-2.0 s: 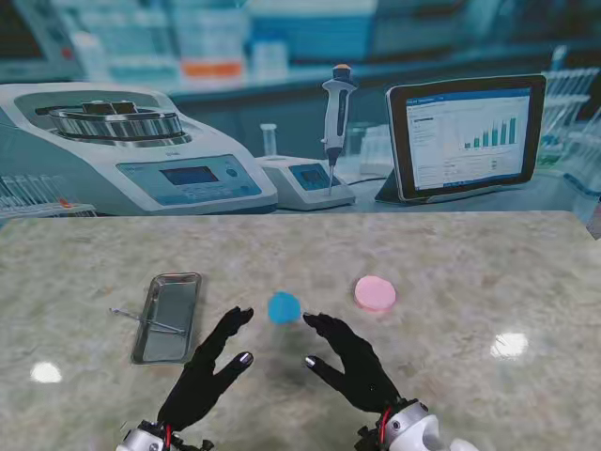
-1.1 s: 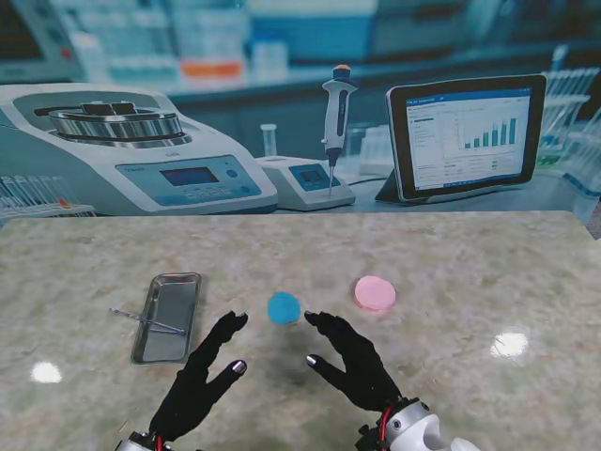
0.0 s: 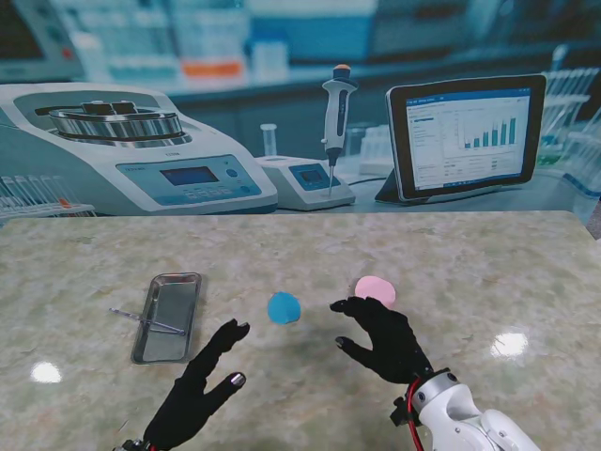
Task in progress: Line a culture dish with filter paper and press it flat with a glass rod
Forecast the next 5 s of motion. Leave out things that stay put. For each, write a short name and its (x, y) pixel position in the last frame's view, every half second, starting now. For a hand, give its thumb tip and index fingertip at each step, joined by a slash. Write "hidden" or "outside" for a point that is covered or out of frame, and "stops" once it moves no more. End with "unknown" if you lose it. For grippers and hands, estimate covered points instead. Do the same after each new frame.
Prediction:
left robot hand: (242, 377)/(248, 325) (245, 377)/(251, 325) (244, 375)/(253, 327) (243, 374)/(251, 325) (241, 374)/(249, 325) (239, 373)/(247, 324) (236, 373)/(245, 324) (235, 372)/(244, 323) stops
right robot hand: (337, 340)/(332, 306) (356, 315)/(349, 288) (360, 307)/(352, 279) (357, 315)/(347, 280) (359, 319)/(347, 281) (361, 319)/(347, 280) (361, 317)/(347, 283) (362, 313)/(347, 281) (364, 310)/(347, 279) stops

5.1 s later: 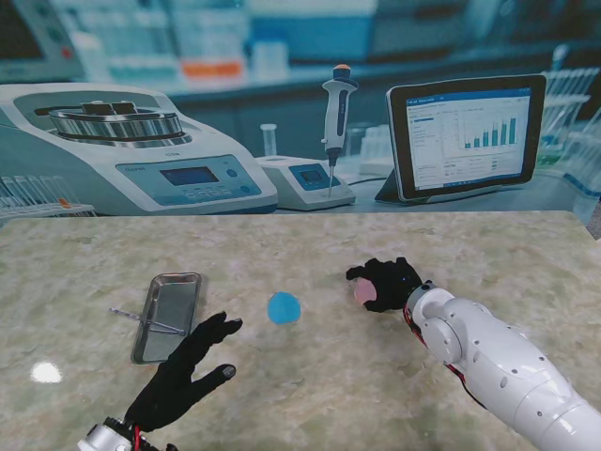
pink culture dish lid: (374, 288) (372, 291) (363, 305) (350, 342) (340, 368) (331, 383) stops
left robot hand: (233, 369)/(241, 321) (232, 369)/(241, 321) (231, 369)/(239, 321) (228, 370)/(236, 321) (226, 370)/(234, 322) (226, 371)/(234, 322) (225, 370)/(233, 321) (226, 369)/(233, 321) (227, 367)/(234, 320) (225, 361)/(232, 314) (223, 355)/(230, 309)
right robot hand: (365, 304)/(348, 276) (363, 307)/(348, 280) (353, 322)/(338, 295) (339, 361)/(322, 332) (330, 390)/(311, 361) (323, 409)/(301, 380) (320, 415)/(297, 386) (320, 416)/(296, 377) (315, 387)/(298, 345) (306, 355)/(292, 317) (298, 323)/(285, 289)

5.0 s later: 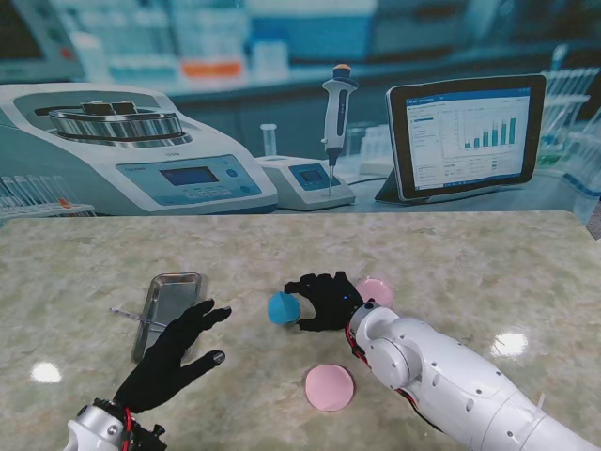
round blue filter paper: (284, 307) (284, 307) (284, 307) (284, 307) (284, 307) (284, 308) (284, 308) (284, 304) (286, 301) (290, 295) (301, 287)
right robot hand: (298, 323)/(285, 289) (290, 325)/(278, 288) (286, 326)/(276, 289) (286, 328)/(277, 291) (285, 327)/(276, 289) (285, 327)/(274, 291) (286, 323)/(276, 296) (287, 314)/(278, 299) (288, 306)/(281, 300) (288, 298)/(281, 293) (300, 288)/(292, 284)

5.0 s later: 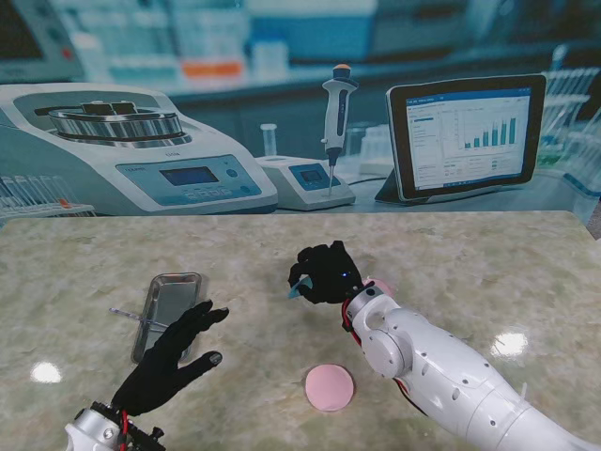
round blue filter paper: (301, 287) (333, 277) (355, 272) (365, 276) (371, 279) (370, 282) (371, 284) (372, 285) (373, 287) stops
right robot hand: (300, 288)/(292, 284) (330, 278)/(323, 273) (352, 274)/(345, 268) (361, 277)/(356, 272) (367, 281)/(361, 276) (366, 287)/(361, 282) (367, 289)/(361, 284) (368, 293)/(360, 281) (368, 297)/(362, 276) (367, 301)/(364, 271) (365, 299)/(367, 267)

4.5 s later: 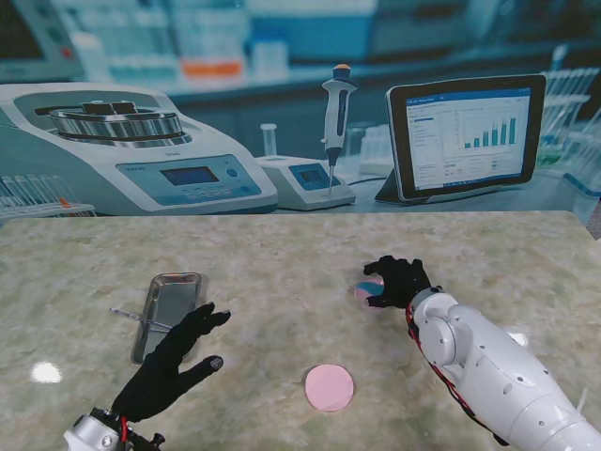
left robot hand: (221, 361)/(229, 313) (220, 361)/(228, 312) (219, 361)/(228, 312) (221, 363)/(230, 314) (225, 369)/(234, 320) (227, 383)/(236, 330) (228, 385)/(237, 332) (225, 369)/(232, 320) (210, 343)/(216, 299) (181, 320)/(186, 281) (158, 316)/(163, 285)
right robot hand: (367, 301)/(364, 271) (365, 299)/(367, 266) (360, 296)/(366, 261) (344, 295)/(348, 255) (318, 316)/(322, 269) (297, 339)/(301, 287) (291, 347)/(294, 292) (288, 355)/(290, 300) (290, 359)/(291, 303) stops

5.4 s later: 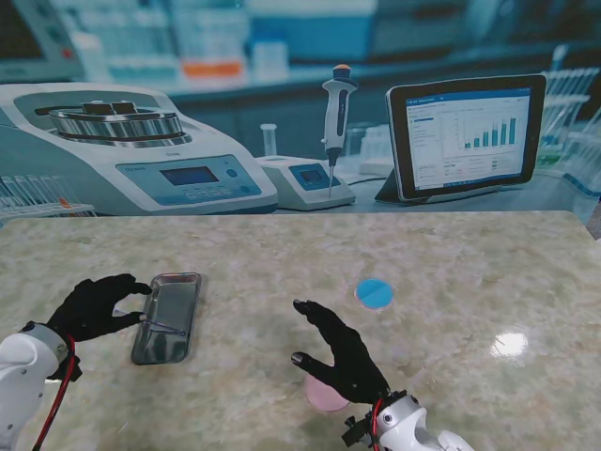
left robot hand: (145, 317)/(150, 291) (136, 317)/(145, 296) (132, 318)/(143, 299) (132, 319)/(141, 300) (135, 324)/(137, 308) (134, 327)/(133, 317) (132, 328)/(132, 321) (132, 328)/(131, 322) (133, 329)/(131, 322) (131, 325)/(129, 319) (128, 324)/(125, 317)

